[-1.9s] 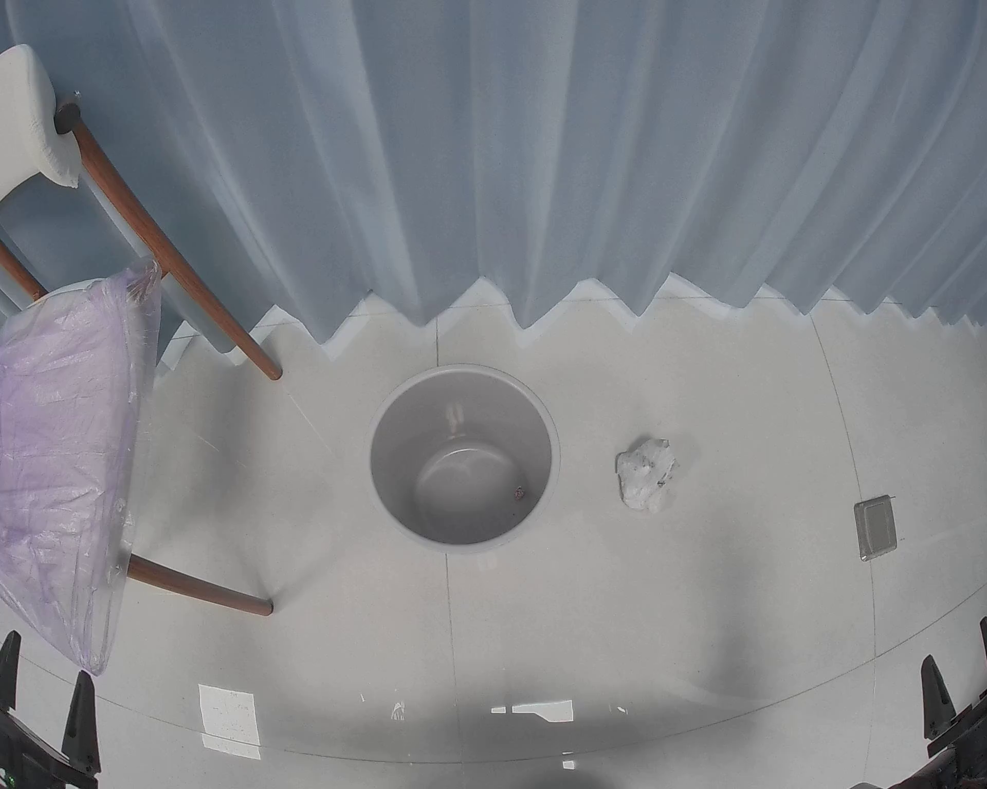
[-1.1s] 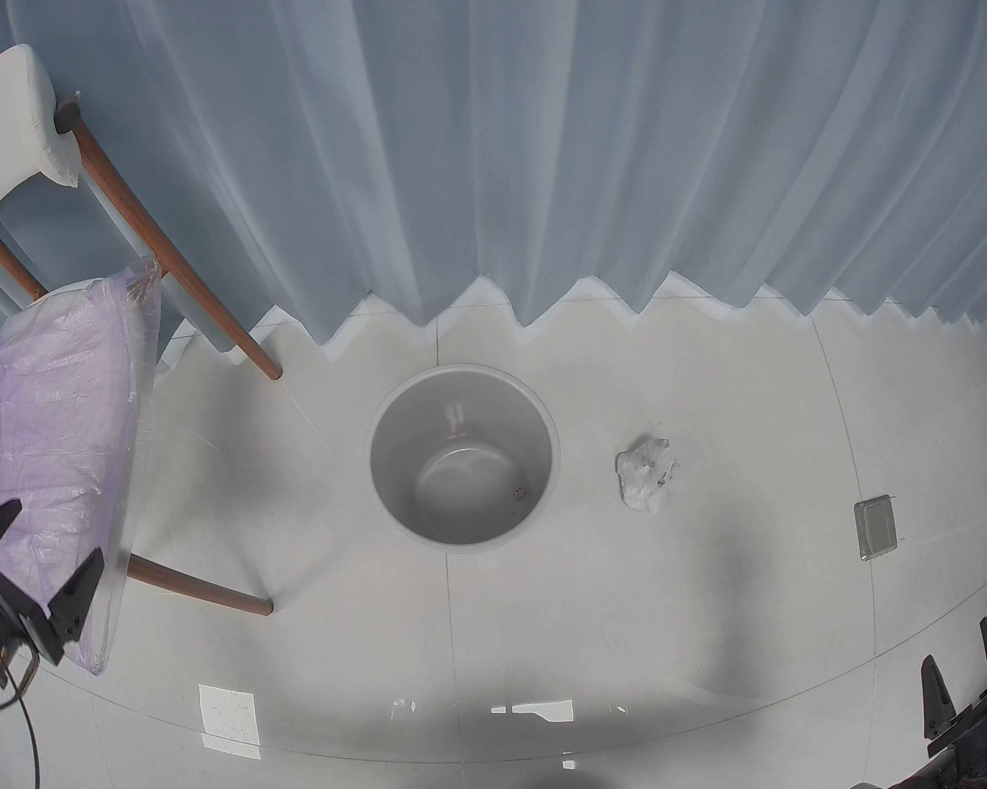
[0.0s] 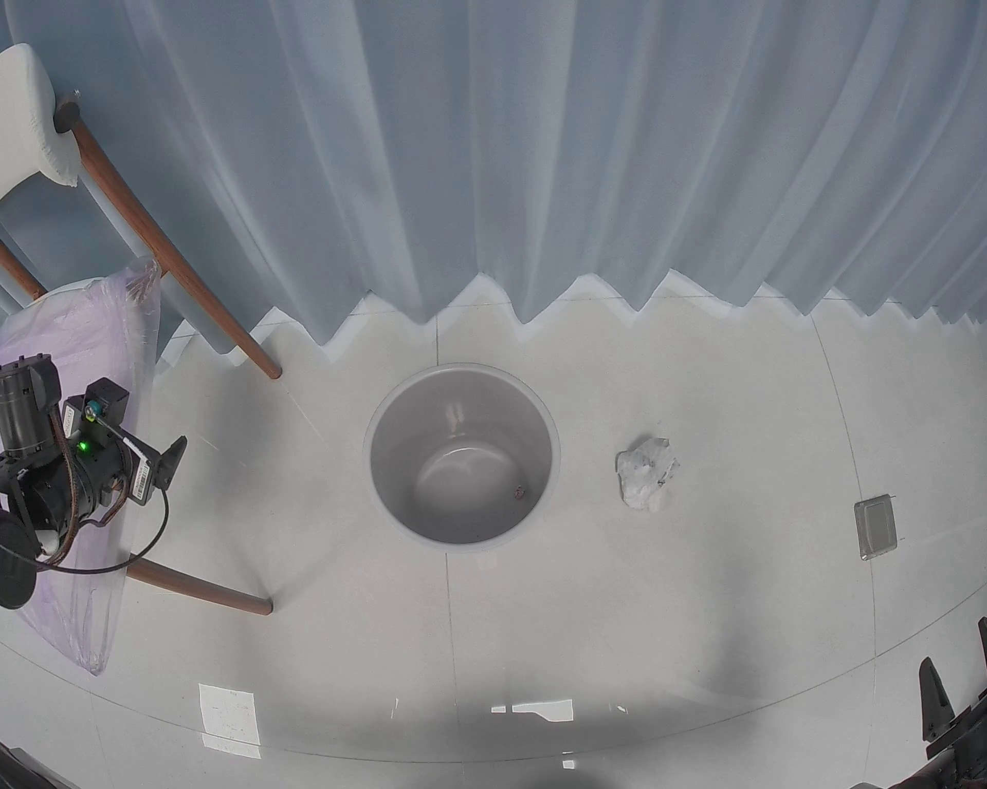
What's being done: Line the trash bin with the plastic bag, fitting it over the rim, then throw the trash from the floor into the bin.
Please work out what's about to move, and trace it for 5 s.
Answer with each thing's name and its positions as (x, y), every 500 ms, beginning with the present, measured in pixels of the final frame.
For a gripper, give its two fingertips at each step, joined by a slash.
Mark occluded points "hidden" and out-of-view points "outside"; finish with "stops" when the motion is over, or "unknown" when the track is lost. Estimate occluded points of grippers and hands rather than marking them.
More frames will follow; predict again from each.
purple plastic bag: (62, 455) (62, 455) (64, 452) (67, 453) (69, 455) (69, 455) (69, 455) (69, 453) (79, 456) (103, 460) (166, 457)
robot's left gripper: (110, 397)/(180, 441) (97, 398)/(160, 437) (117, 398)/(122, 401) (113, 374)/(118, 376) (130, 438)/(157, 457) (103, 438)/(177, 500) (86, 413)/(150, 482) (116, 428)/(136, 451) (138, 435)/(142, 439) (187, 419)/(191, 420) (231, 332)/(235, 330)

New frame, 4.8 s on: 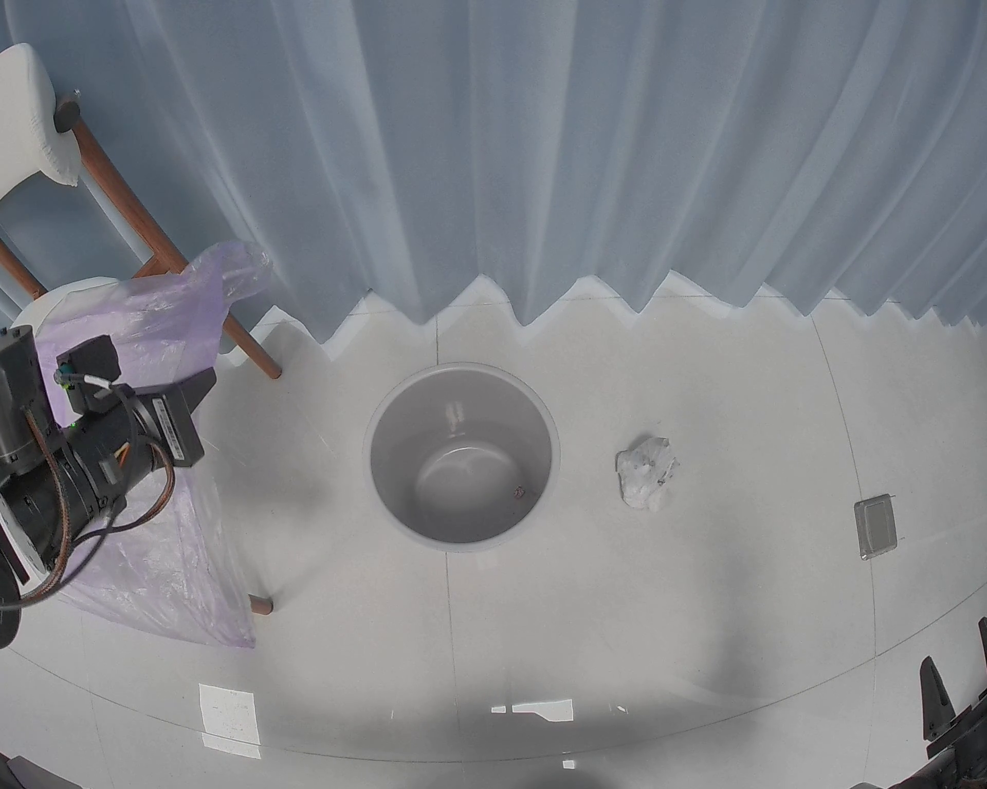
purple plastic bag: (131, 462) (217, 448) (304, 434) (351, 435) (389, 440) (421, 438) (431, 408) (441, 379) (447, 411) (437, 489) (446, 537)
robot's left gripper: (209, 374)/(213, 373) (300, 271)/(304, 267) (401, 252)/(404, 249) (424, 196)/(427, 193) (429, 244)/(431, 239) (403, 383)/(406, 380) (388, 333)/(391, 331) (408, 249)/(412, 247) (412, 278)/(415, 277) (420, 403)/(424, 404) (443, 457)/(448, 458)
robot's right gripper: (928, 661)/(981, 626) (930, 659)/(982, 626) (930, 659)/(982, 626) (930, 659)/(982, 625) (930, 659)/(982, 625) (930, 659)/(982, 625) (930, 659)/(982, 625) (929, 660)/(982, 626) (927, 662)/(981, 626) (945, 642)/outside (919, 540)/(941, 538)

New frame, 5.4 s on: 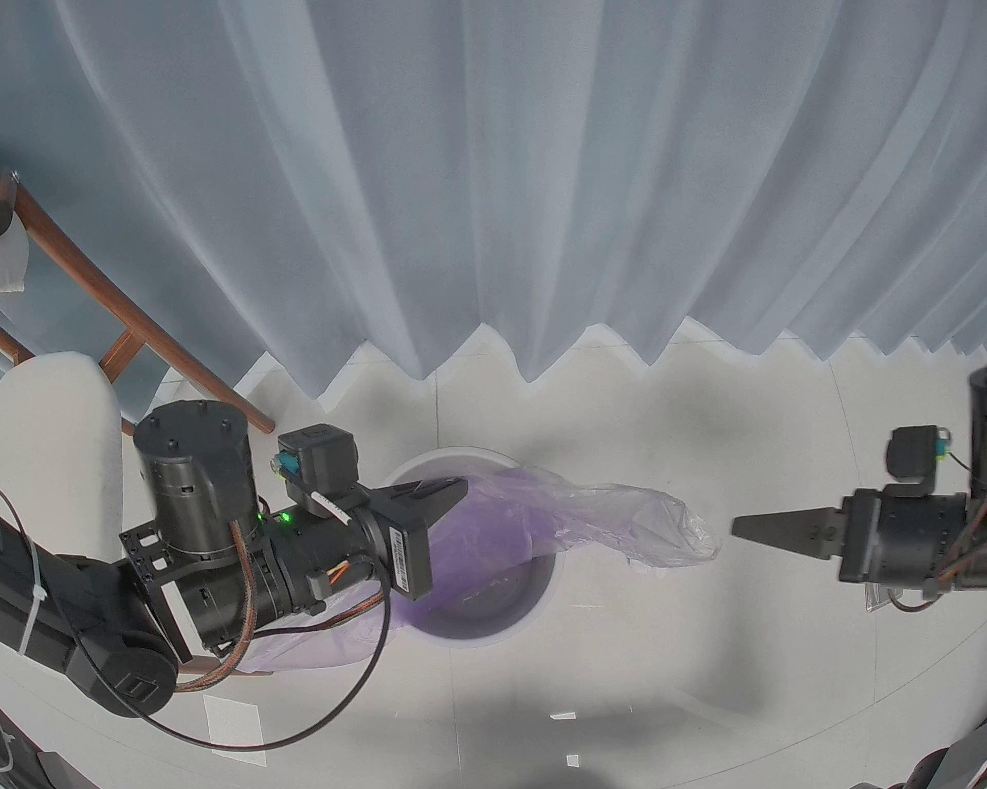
purple plastic bag: (452, 556) (447, 558) (450, 552) (453, 542) (456, 533) (450, 542) (445, 543) (445, 540) (452, 537) (460, 533) (467, 530)
robot's left gripper: (458, 482)/(463, 484) (457, 483)/(463, 485) (456, 483)/(461, 485) (452, 451)/(457, 452) (420, 478)/(488, 499) (320, 479)/(399, 488) (290, 504)/(367, 520) (289, 492)/(364, 500) (367, 534)/(370, 535) (373, 548)/(377, 549) (401, 553)/(405, 553)
robot's right gripper: (740, 531)/(792, 540) (649, 544)/(722, 536) (616, 495)/(692, 497) (622, 471)/(670, 475) (630, 460)/(634, 460) (645, 495)/(649, 494) (636, 499)/(640, 498) (631, 500)/(635, 499) (624, 486)/(628, 485) (585, 428)/(649, 431) (622, 410)/(681, 458)

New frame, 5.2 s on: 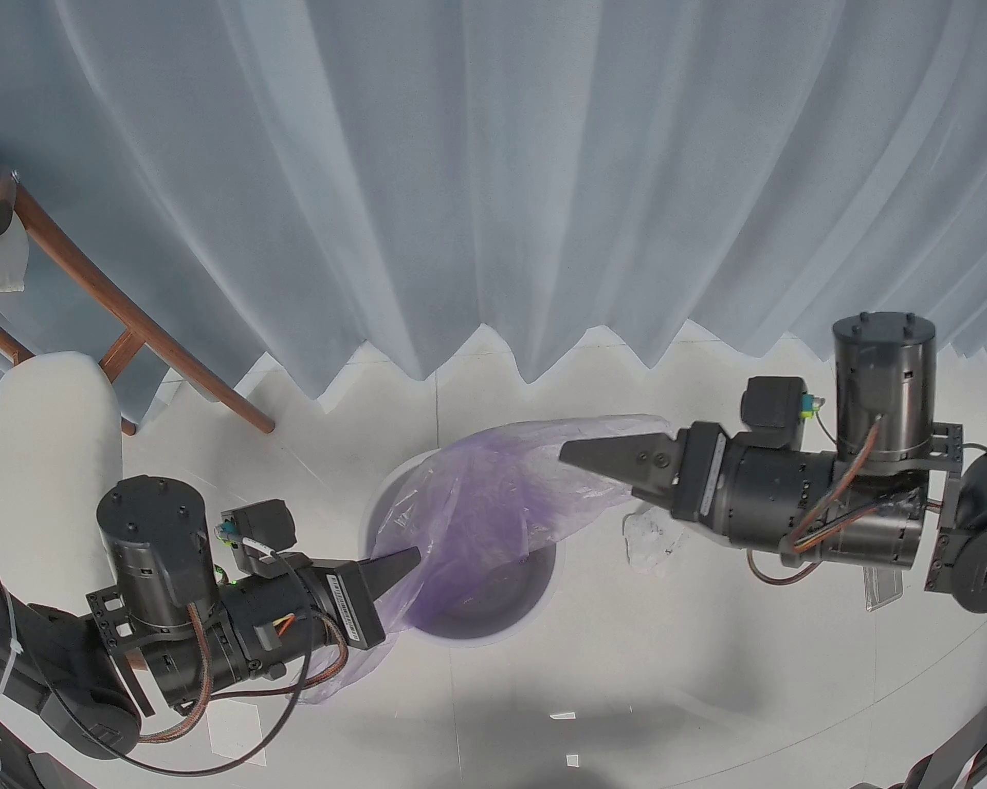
purple plastic bag: (470, 529) (466, 533) (461, 532) (462, 527) (465, 523) (469, 518) (467, 518) (465, 531) (472, 555) (481, 577) (481, 605)
robot's left gripper: (412, 556)/(416, 556) (416, 554)/(420, 554) (416, 547)/(420, 547) (397, 501)/(401, 500) (312, 481)/(316, 480) (330, 473)/(334, 473) (334, 432)/(338, 432) (359, 529)/(362, 530) (351, 576)/(354, 578) (370, 622)/(372, 626) (360, 632)/(362, 635)
robot's right gripper: (567, 461)/(638, 497) (463, 450)/(551, 479) (446, 480)/(511, 496) (530, 570)/(535, 571) (650, 659)/(655, 659) (625, 616)/(629, 616) (580, 516)/(584, 517) (579, 618)/(583, 618) (574, 634)/(578, 633) (567, 676)/(571, 675) (582, 689)/(586, 688)

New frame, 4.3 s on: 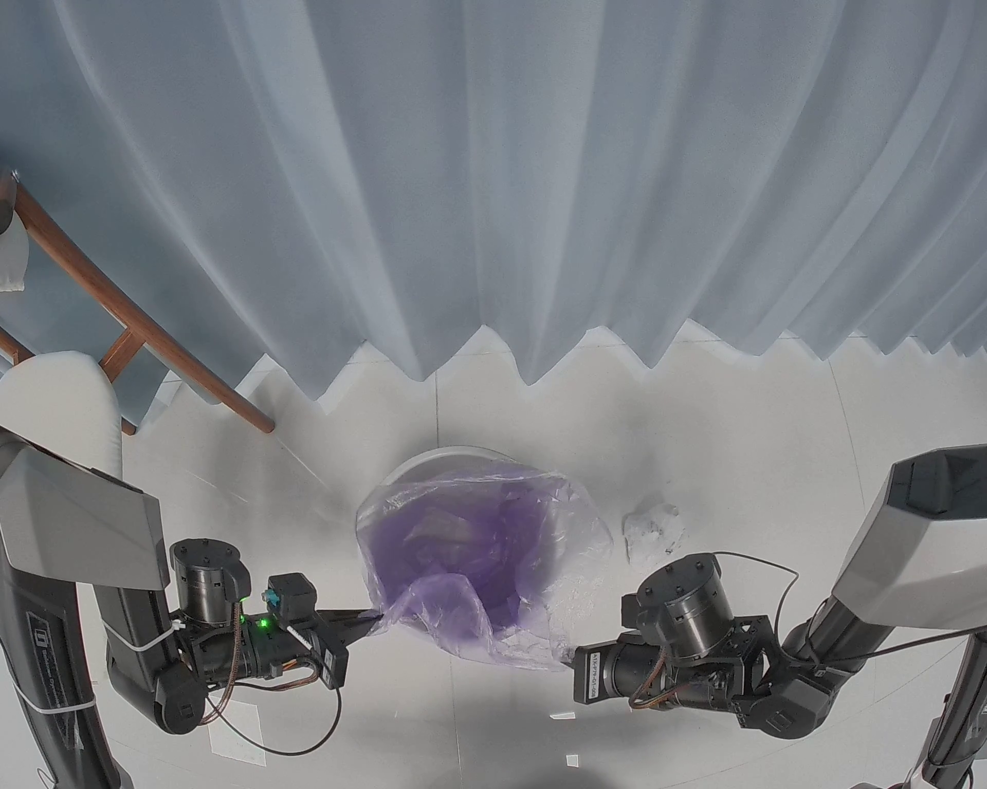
purple plastic bag: (481, 566) (481, 593) (482, 606) (491, 587) (498, 572) (491, 584) (487, 589) (484, 580) (482, 568) (480, 556) (480, 557)
robot's left gripper: (378, 615)/(381, 618) (363, 625)/(366, 628) (359, 662)/(361, 665) (358, 661)/(360, 664) (347, 631)/(350, 634) (351, 659)/(353, 662) (335, 643)/(337, 646) (331, 540)/(333, 542) (349, 533)/(352, 535) (323, 514)/(334, 519) (284, 492)/(351, 522)
robot's right gripper: (565, 657)/(570, 656) (583, 692)/(587, 691) (580, 691)/(584, 690) (576, 685)/(580, 684) (560, 658)/(564, 657) (570, 674)/(574, 673) (580, 662)/(584, 661) (581, 580)/(585, 580) (574, 600)/(633, 595) (601, 647)/(663, 624) (584, 611)/(639, 611)

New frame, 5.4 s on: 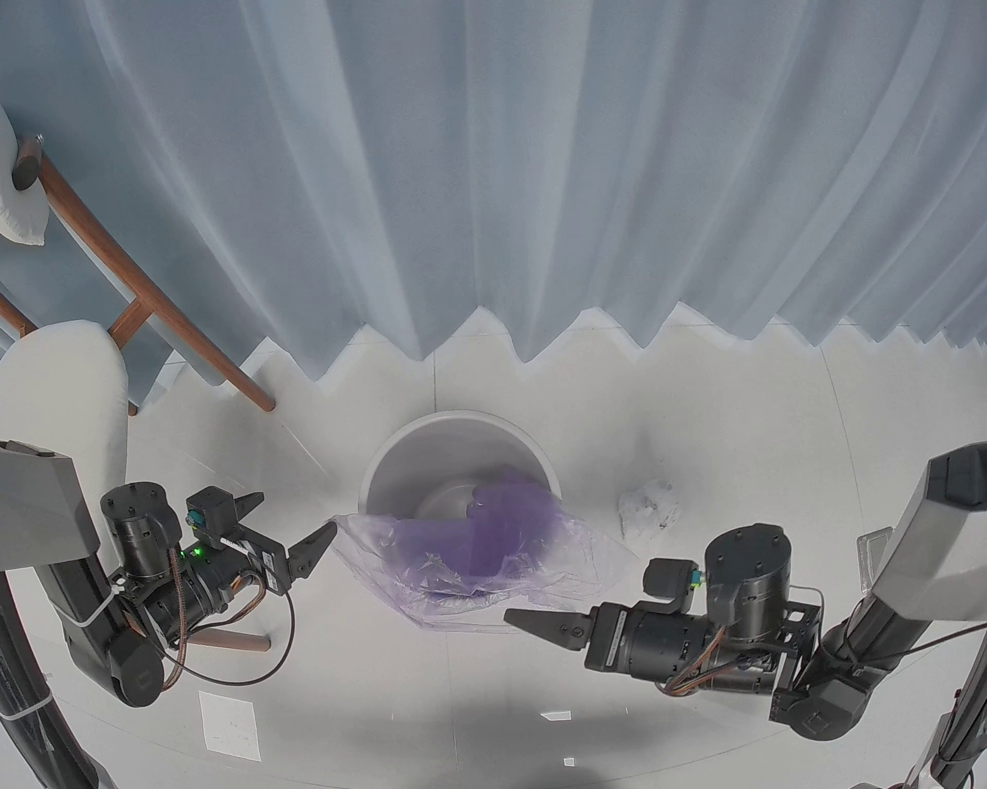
purple plastic bag: (481, 558) (476, 558) (470, 558) (464, 558) (460, 579) (463, 587) (465, 589) (468, 589) (472, 581) (474, 577) (477, 573)
robot's left gripper: (263, 499)/(332, 527) (247, 519)/(315, 548) (254, 532)/(323, 566) (235, 496)/(304, 521) (236, 475)/(308, 492) (269, 520)/(343, 528) (254, 444)/(315, 409) (309, 417)/(367, 377) (356, 464)/(431, 521) (367, 537)/(421, 612) (382, 533)/(428, 592)
robot's right gripper: (513, 618)/(568, 630) (451, 611)/(513, 634) (477, 537)/(533, 568) (500, 529)/(504, 531) (497, 507)/(500, 509) (471, 458)/(475, 461) (463, 448)/(466, 450) (445, 430)/(480, 455) (444, 384)/(494, 429) (444, 367)/(494, 416) (431, 365)/(482, 415)

